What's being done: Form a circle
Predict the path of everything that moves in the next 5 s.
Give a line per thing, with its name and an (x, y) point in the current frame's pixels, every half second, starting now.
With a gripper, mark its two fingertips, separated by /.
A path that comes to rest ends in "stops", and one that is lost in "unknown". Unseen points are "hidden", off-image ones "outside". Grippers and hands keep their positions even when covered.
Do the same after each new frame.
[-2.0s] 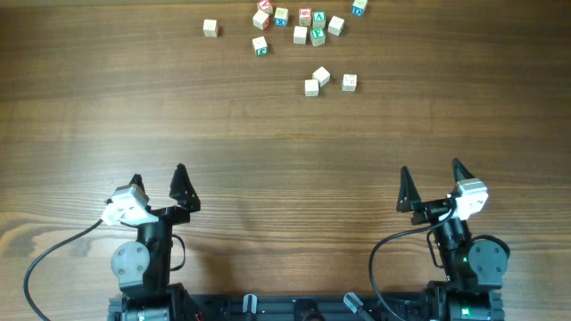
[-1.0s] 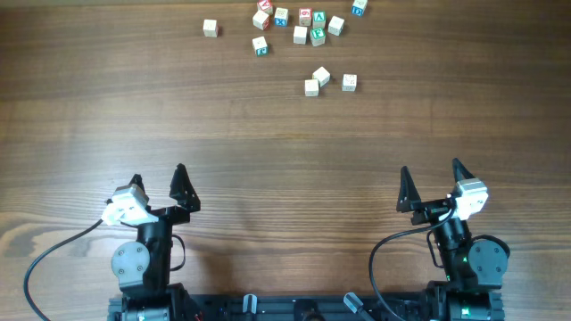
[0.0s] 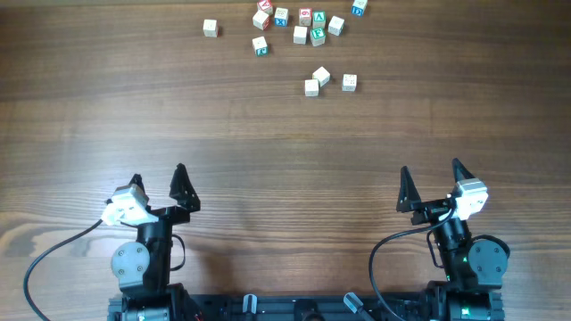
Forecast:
robot's left gripper: (139, 175)/(180, 166) (120, 162)/(170, 159) (92, 79)/(150, 75) outside outside (245, 5)/(284, 10) (248, 39)/(284, 42) (242, 53)/(271, 46) (249, 54)/(259, 53) (206, 88)/(215, 89) (206, 138)/(214, 137)

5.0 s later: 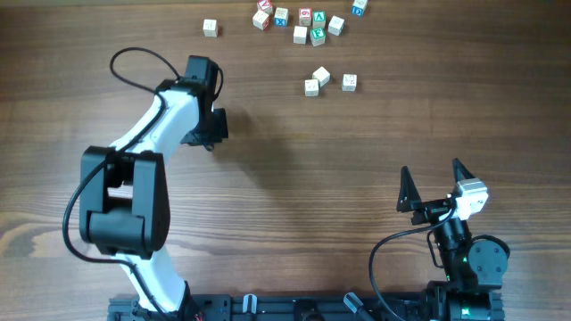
green letter block: (318, 37) (318, 37) (318, 37) (318, 37) (318, 37) (318, 37) (318, 37) (318, 37) (318, 35) (321, 25) (335, 18)
green letter block: (319, 20) (319, 20) (319, 20) (319, 20) (319, 20) (319, 20) (319, 20) (319, 20) (320, 18) (322, 12) (331, 3)
white wooden block: (336, 25) (336, 25) (336, 25) (336, 25) (336, 25) (336, 25) (336, 25) (336, 25) (337, 25) (337, 25) (360, 24)
robot's left gripper: (206, 138)/(214, 137) (195, 144)/(210, 140) (197, 148)/(211, 140) (195, 149)/(209, 141) (186, 150)/(203, 140) (211, 157)/(229, 147) (268, 60)/(294, 51) outside (298, 36)/(327, 41) (299, 31)/(308, 32) (295, 38)/(302, 39)

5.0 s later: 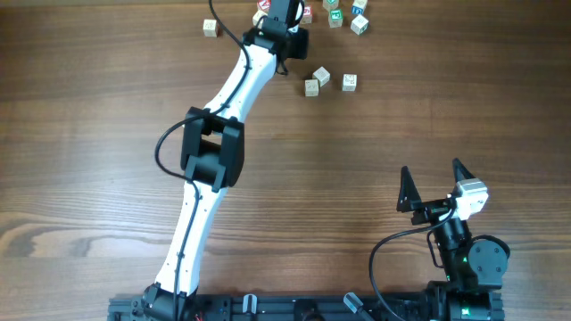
white wooden block: hidden hidden (241, 131) (236, 152) (226, 164) hidden hidden hidden hidden hidden (216, 139)
robot's left gripper: (295, 38)/(302, 39) (238, 59)/(248, 60) (235, 121)/(243, 119) (241, 150)/(248, 148) (222, 163)/(229, 161) (206, 154)/(212, 152) (243, 126)/(247, 124) (227, 136)/(231, 134) (213, 145)/(226, 139) (201, 126)/(241, 107) (113, 140)/(163, 104)

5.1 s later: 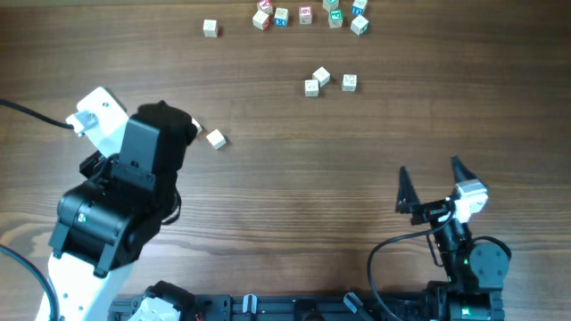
white wooden block: (349, 82) (349, 82) (349, 82) (349, 82) hidden hidden (270, 163) hidden hidden hidden hidden
robot's left gripper: (110, 147)/(159, 110) (119, 138)/(155, 110) (101, 187)/(150, 165) (130, 192)/(163, 161) (133, 192)/(166, 161) (130, 190)/(163, 159) (66, 174)/(88, 132) (107, 179)/(121, 141) (91, 196)/(104, 155) stops
robot's right gripper: (402, 168)/(449, 157) (391, 174)/(426, 160) (386, 108)/(418, 117) (342, 53)/(374, 62) (344, 78)/(372, 83) (347, 98)/(356, 100) (291, 149)/(299, 150) (241, 166)/(250, 162) (228, 158)/(237, 155) (223, 158)/(232, 154) (217, 155)/(226, 151)

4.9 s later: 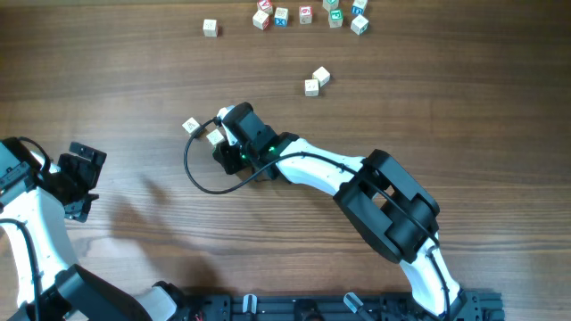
white wooden block: hidden hidden hidden hidden (212, 164) (206, 174) (202, 181) stops
robot's right gripper: (218, 156)/(226, 151) (213, 151)/(221, 146) (210, 148)/(219, 143) (209, 146)/(217, 142) (213, 161)/(221, 156) (197, 183)/(215, 171) (244, 134)/(244, 133) (232, 133)/(233, 133) (229, 137)/(230, 137) (228, 139)/(228, 139) (225, 138)/(225, 138)

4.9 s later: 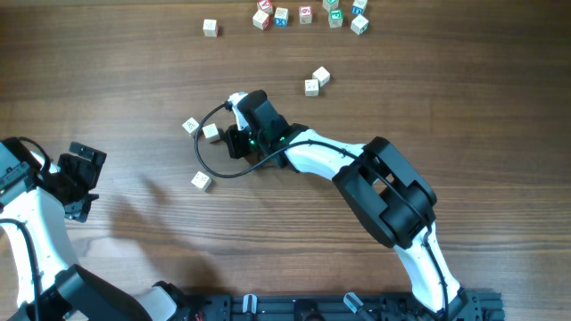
robot's right gripper: (225, 138)/(225, 138) (224, 138)/(224, 138) (222, 138)/(222, 138) (221, 136)/(221, 136) (221, 138)/(222, 138) (221, 139)/(222, 139) (219, 145)/(219, 145) stops

